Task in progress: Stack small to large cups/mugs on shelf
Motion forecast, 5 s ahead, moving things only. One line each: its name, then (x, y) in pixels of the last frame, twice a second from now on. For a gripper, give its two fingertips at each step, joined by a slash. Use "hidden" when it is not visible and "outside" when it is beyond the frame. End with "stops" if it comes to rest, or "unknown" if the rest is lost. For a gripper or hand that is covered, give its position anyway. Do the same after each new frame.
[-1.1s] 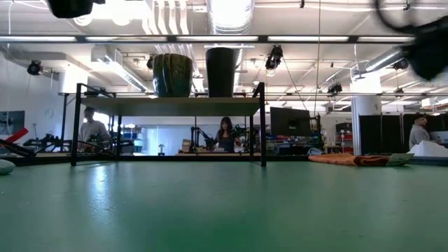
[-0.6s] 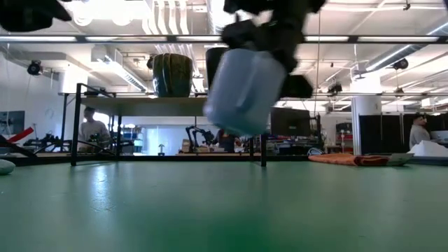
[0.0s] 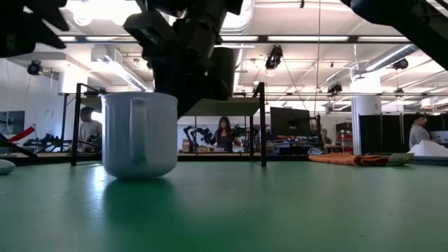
light blue mug: (140, 136) (140, 136) (140, 136) (141, 127) (141, 118) (116, 56) (114, 67) (121, 80) stops
robot's left gripper: (65, 44)/(68, 30) (55, 77)/(59, 65) (110, 100)/(118, 91) (112, 126)/(121, 120) (129, 131)/(129, 131) (101, 40)/(101, 40) (110, 60)/(110, 60) (122, 80)/(122, 80) (116, 77)/(119, 77) (119, 56)/(123, 55) outside
robot's right gripper: (158, 114)/(169, 120) (172, 54)/(186, 66) (250, 21)/(260, 27) (303, 37)/(313, 40) (330, 60)/(342, 62) (321, 60)/(334, 63) (313, 55)/(325, 59) (311, 54)/(324, 59) (311, 54)/(324, 59) (309, 52)/(321, 57) outside

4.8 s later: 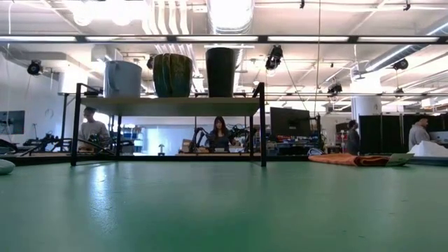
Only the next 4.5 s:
robot's left gripper: outside outside outside (114, 89)/(106, 77) (125, 66)/(119, 54) (128, 68)/(123, 57) (132, 88)/(130, 78) (130, 114)/(130, 105) (124, 142)/(124, 135) (113, 166)/(115, 161)
robot's right gripper: outside outside outside (245, 41)/(244, 61) (309, 31)/(302, 50) (351, 48)/(345, 63) (353, 59)/(345, 73) (348, 70)/(343, 85) stops

